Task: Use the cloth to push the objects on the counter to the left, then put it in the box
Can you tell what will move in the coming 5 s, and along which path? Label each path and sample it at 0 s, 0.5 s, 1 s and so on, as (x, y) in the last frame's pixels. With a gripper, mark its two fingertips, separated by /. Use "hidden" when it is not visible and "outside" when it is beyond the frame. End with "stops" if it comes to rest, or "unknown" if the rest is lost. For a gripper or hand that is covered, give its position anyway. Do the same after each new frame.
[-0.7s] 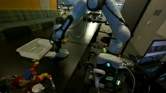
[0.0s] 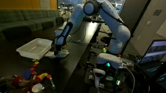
white cloth: (58, 54) (58, 54) (58, 53) (57, 54) (54, 57) (48, 62) (46, 64) (49, 61) (53, 59) (57, 56) (56, 50)
yellow disc: (37, 63) (37, 63) (38, 63) (38, 63) (38, 63) hidden hidden hidden (33, 63) stops
orange disc: (35, 66) (35, 66) (35, 66) (35, 66) (35, 66) hidden hidden hidden (31, 66) stops
yellow pencil: (39, 60) (39, 60) (39, 60) (39, 60) (35, 63) (28, 68) (25, 70) stops
gripper: (57, 55)/(57, 55) (57, 56)/(56, 56) (57, 54)/(57, 54) (56, 54)/(56, 55) (51, 59)/(50, 59) (46, 65)/(45, 65) (42, 69)/(42, 70) (44, 66)/(43, 66) (53, 59)/(53, 59) (60, 53)/(60, 54) (57, 43)/(57, 43)

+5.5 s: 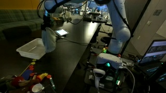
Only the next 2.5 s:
white cloth: (49, 40) (44, 42) (39, 45) (38, 47) (38, 49) (38, 49)
gripper: (46, 32)/(45, 32) (32, 25)/(31, 25) (35, 27)/(32, 26) (45, 24)/(38, 25) (54, 22)/(49, 24) (66, 25)/(61, 26)

